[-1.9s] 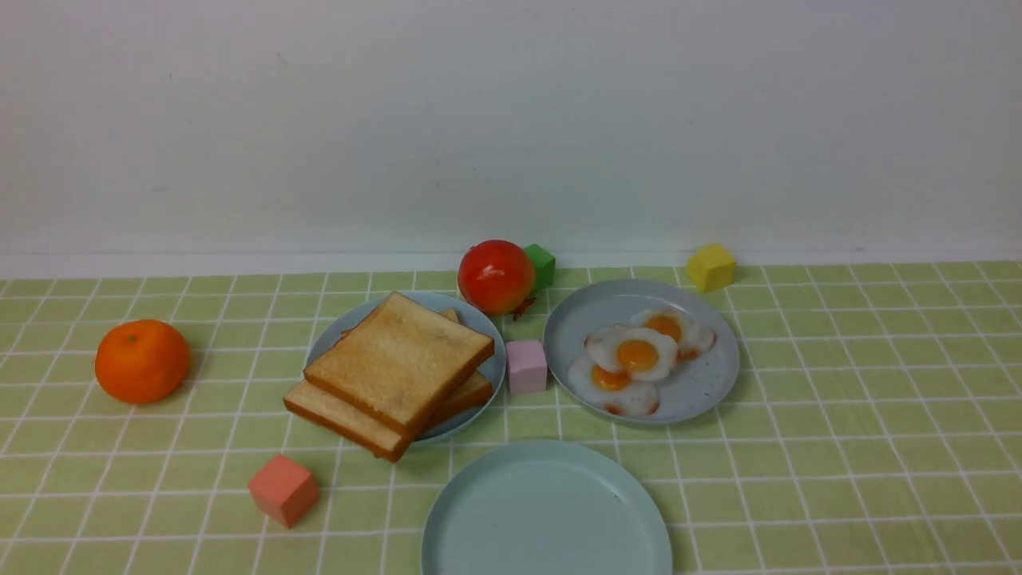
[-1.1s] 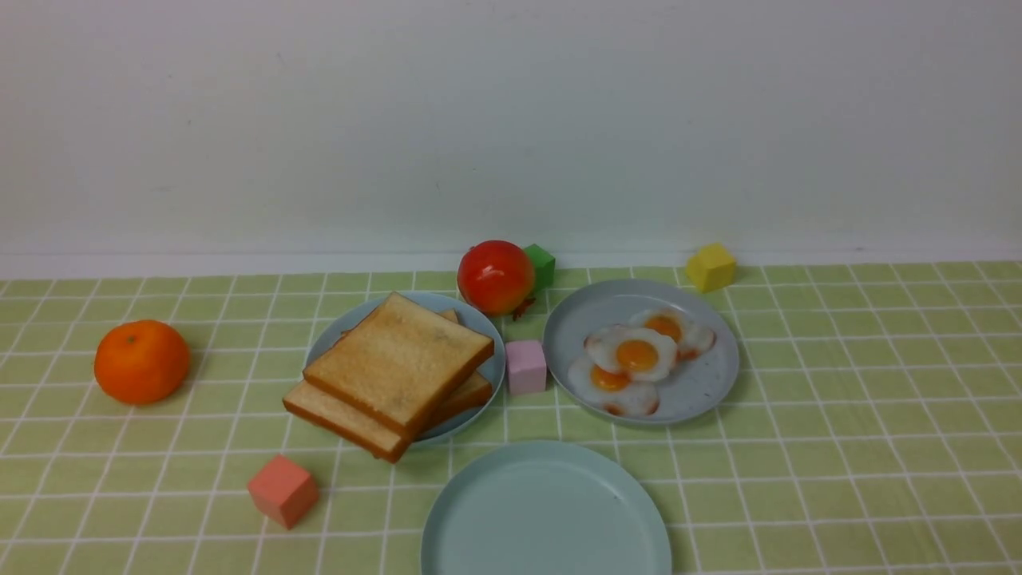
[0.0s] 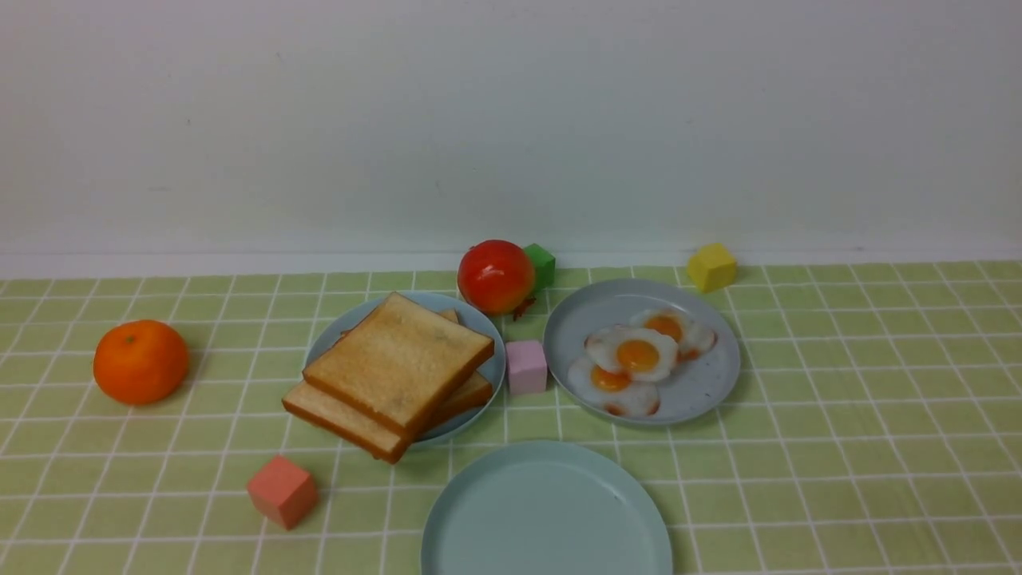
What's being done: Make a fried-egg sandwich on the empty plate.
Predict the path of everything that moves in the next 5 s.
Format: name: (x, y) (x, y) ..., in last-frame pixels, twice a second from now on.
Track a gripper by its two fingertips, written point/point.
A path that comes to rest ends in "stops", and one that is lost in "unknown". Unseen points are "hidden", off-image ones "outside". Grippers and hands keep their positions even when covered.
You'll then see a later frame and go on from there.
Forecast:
toast slice: (399, 363) (399, 363) (399, 363) (399, 363) (399, 363) (398, 364) (415, 343) (433, 322) (521, 435) (547, 509) (543, 527)
robot's left gripper: outside outside (123, 341)/(160, 320) (265, 311)/(296, 306) (301, 328)/(329, 327) (323, 358)/(351, 358) (328, 360)/(351, 360) (346, 322)/(346, 322) (481, 441)/(481, 441) (469, 536)/(472, 534) (449, 562)/(503, 537)
robot's right gripper: outside outside outside (880, 393)/(921, 378) (875, 422)/(937, 395) (875, 422)/(937, 395) (874, 423)/(936, 396) (874, 424)/(936, 397) (876, 423)/(938, 395) (876, 422)/(938, 395) (870, 392)/(934, 367)

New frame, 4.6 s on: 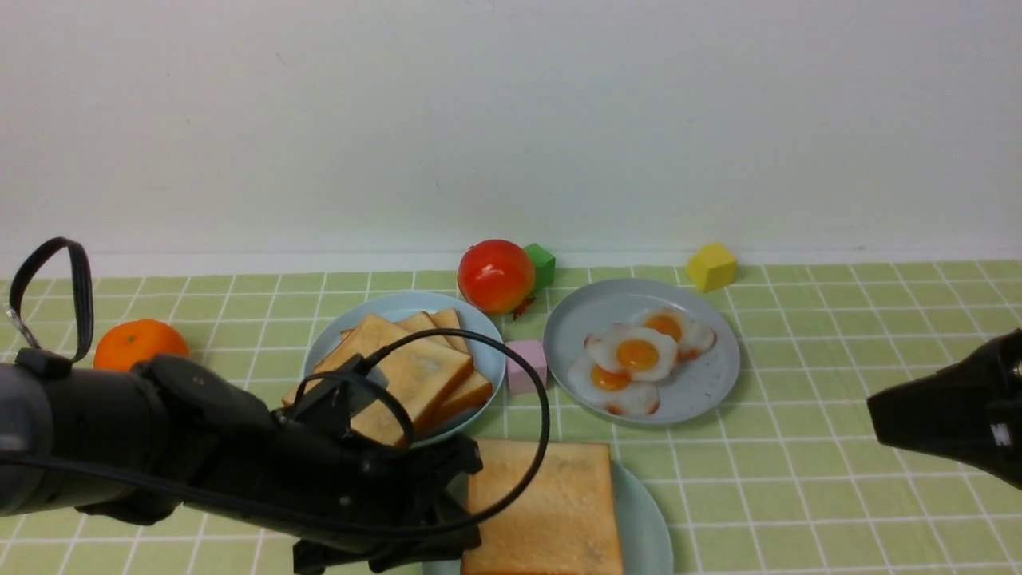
fried egg: (632, 353) (632, 353) (632, 353) (632, 353) (632, 353) (632, 353) (627, 327) (587, 382) (534, 510) (536, 526) (543, 537)
robot's left gripper: (466, 540)/(475, 534) (450, 546)/(509, 526) (432, 243)/(456, 253) (446, 361)/(446, 361) (448, 353)/(448, 353) (447, 353)/(447, 353) (438, 359)/(438, 359) (253, 448)/(253, 448) (220, 539)/(221, 539) (226, 541)/(228, 542) (242, 502)/(245, 502)
robot's right gripper: (875, 418)/(938, 391) (868, 385)/(932, 363) (771, 311)/(832, 336) (687, 307)/(720, 347) (664, 331)/(694, 368) (659, 335)/(681, 366) (666, 349)/(671, 356) (643, 280)/(649, 286) (576, 483)/(583, 486) (572, 491)/(590, 499) (684, 362)/(744, 352)

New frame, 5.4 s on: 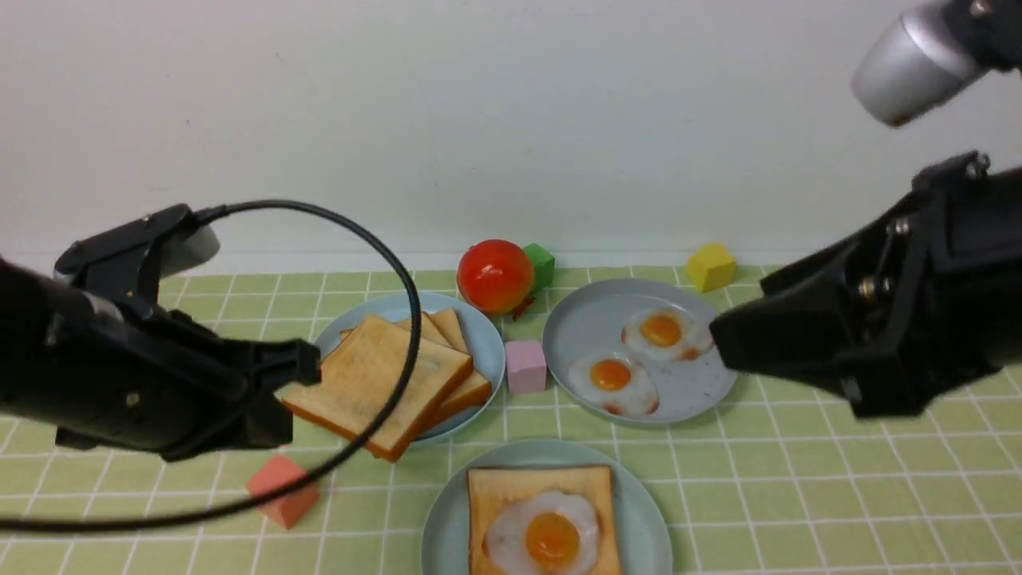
toast slice: (378, 385) (378, 385) (378, 385) (383, 385) (427, 402) (497, 468) (532, 504) stops
robot's left gripper: (280, 424)/(283, 424) (224, 373)/(239, 359) (254, 397)/(291, 362) (290, 409)/(315, 387) (303, 374)/(304, 373) (428, 472)/(429, 473) (466, 439)/(467, 439) (463, 441)/(470, 443) (415, 405)/(460, 416) (415, 269)/(449, 266) outside
robot's right gripper: (721, 350)/(764, 308) (710, 501)/(711, 499) (707, 453)/(707, 453) (704, 451)/(704, 450) (704, 453)/(705, 452) (715, 477)/(717, 475) (728, 513)/(732, 508) (728, 519)/(735, 510) (731, 520)/(742, 506) (964, 440)/(980, 436) outside

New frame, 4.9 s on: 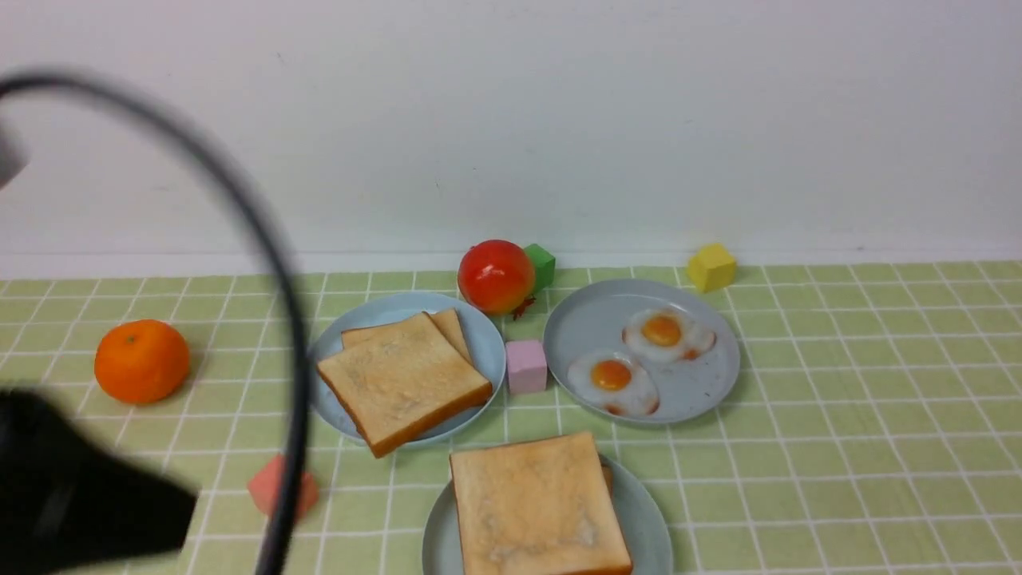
robot's left gripper: (174, 520)/(174, 520) outside outside outside outside stops

